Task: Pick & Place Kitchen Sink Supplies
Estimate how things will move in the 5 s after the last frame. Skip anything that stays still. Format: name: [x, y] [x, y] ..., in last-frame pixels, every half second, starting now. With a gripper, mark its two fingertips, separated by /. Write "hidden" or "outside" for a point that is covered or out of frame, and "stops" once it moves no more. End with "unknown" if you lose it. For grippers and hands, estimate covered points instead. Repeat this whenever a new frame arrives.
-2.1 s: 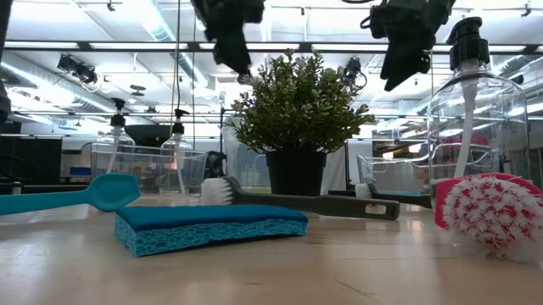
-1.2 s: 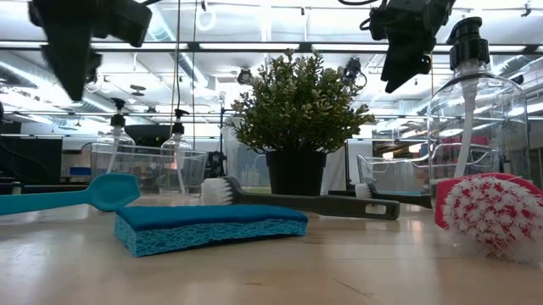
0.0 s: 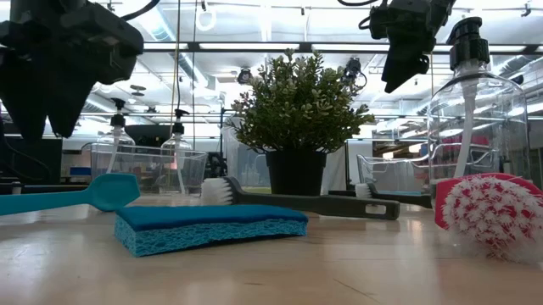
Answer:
teal dish brush: [61, 197] [61, 197] [61, 197] [63, 197] [65, 190] [81, 137] [128, 91] [188, 68] [224, 58] [237, 57] [252, 64]
robot's left gripper: [32, 142]/[62, 138] [41, 173]/[70, 171] [51, 197]/[82, 197] [58, 207]/[78, 208] [68, 205]/[71, 205] [102, 142]/[104, 142] [182, 73]/[184, 72] [221, 53]/[223, 52] [229, 62]/[230, 61] [244, 53]/[245, 52] [258, 55]/[260, 54]
robot's right gripper: [383, 82]/[387, 92] [383, 82]/[387, 92] [383, 81]/[386, 92] [383, 81]/[385, 92] [382, 81]/[384, 91] [379, 79]/[381, 90] [374, 77]/[376, 87] [368, 73]/[371, 84] [358, 67]/[362, 79] [354, 64]/[361, 78] [352, 62]/[357, 75]

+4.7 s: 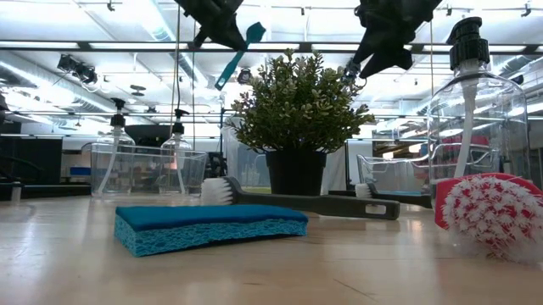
teal dish brush: [240, 56] [260, 69] hidden hidden hidden hidden hidden hidden hidden hidden hidden
robot's left gripper: [246, 50]/[247, 49] [265, 64]/[266, 63] [275, 81]/[276, 81] [277, 79]/[279, 79] [274, 80]/[278, 81] [273, 78]/[279, 79] [267, 43]/[273, 40] [261, 13]/[264, 5] outside [147, 18]/outside [97, 50]/[65, 26]

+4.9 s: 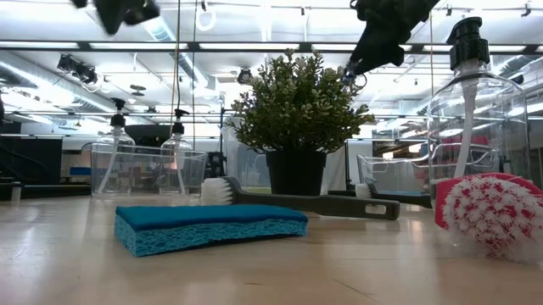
blue sponge: hidden hidden hidden hidden hidden hidden hidden hidden [1, 188] [7, 209] [7, 209]
robot's left gripper: [111, 35]/[81, 9] outside outside outside outside outside outside outside outside [2, 144]/[1, 143] [4, 148]/outside

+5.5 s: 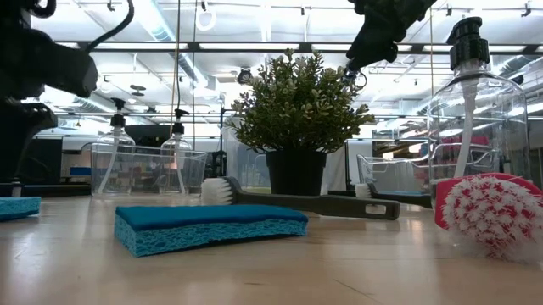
blue sponge: [7, 209] [4, 208] [2, 207] [26, 180] [90, 112] [155, 44] [203, 29] [239, 49] [258, 52] [265, 65] [265, 66]
robot's left gripper: [4, 180]/outside outside outside outside outside [136, 53]/[136, 53] [206, 45]/[206, 45] [230, 57]/[230, 57] [249, 53]/[249, 53] [258, 67]/[258, 67] [253, 69]/[253, 69]
robot's right gripper: [347, 58]/[350, 69] [347, 58]/[350, 69] [347, 57]/[349, 69] [347, 57]/[349, 69] [341, 52]/[344, 64] [332, 41]/[335, 54] [332, 37]/[334, 52] [325, 27]/[328, 44] [316, 27]/[323, 44] [287, 28]/[298, 54] [278, 43]/[291, 63]

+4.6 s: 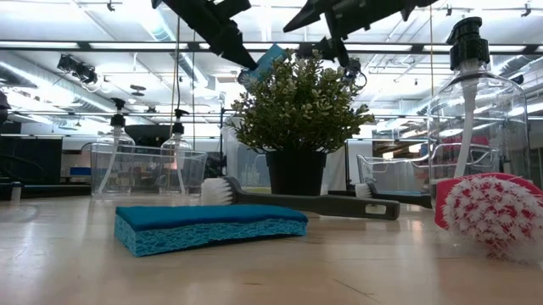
blue sponge: [266, 68] [265, 66] [265, 64] [265, 64] [266, 64] [289, 70] [317, 76] [393, 112] [416, 166] [414, 181] [412, 192]
robot's left gripper: [257, 68]/[257, 68] [253, 69]/[253, 69] [257, 61]/[257, 61] [258, 61]/[258, 61] [257, 61]/[258, 61] [250, 54]/[257, 56] [243, 30]/[252, 25] [238, 46]/[245, 38] [238, 46]/[245, 38] [238, 46]/[245, 38] [235, 50]/[242, 43]
robot's right gripper: [284, 31]/[295, 56] [276, 47]/[290, 66] [274, 53]/[288, 70] [274, 51]/[283, 64] [277, 56]/[279, 58] [283, 63]/[283, 64] [330, 73]/[331, 73] [398, 100]/[399, 100] [414, 111]/[421, 111] [428, 99]/[434, 111] [461, 63]/[459, 83]

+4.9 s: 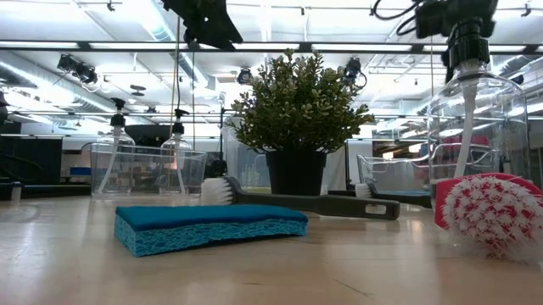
clear soap dispenser with black pump: [478, 137] [478, 137] [478, 137] [478, 137] [478, 137] [478, 137] [478, 137] [468, 137] [466, 137] [468, 125] [471, 114]
robot's left gripper: [235, 50]/[242, 43] [235, 50]/[242, 43] [235, 50]/[242, 43] [235, 50]/[242, 43] [234, 50]/[242, 43] [234, 52]/[241, 44] [234, 52]/[241, 45] [234, 51]/[241, 44] [234, 51]/[241, 44] [235, 51]/[242, 43] [244, 36]/[251, 28]
robot's right gripper: [451, 67]/[450, 86] [480, 59]/[475, 81] [529, 89]/[508, 114] outside/[530, 159] outside outside outside [484, 72]/[460, 97] [453, 39]/[434, 75] [449, 50]/[438, 74] [416, 19]/[412, 36]

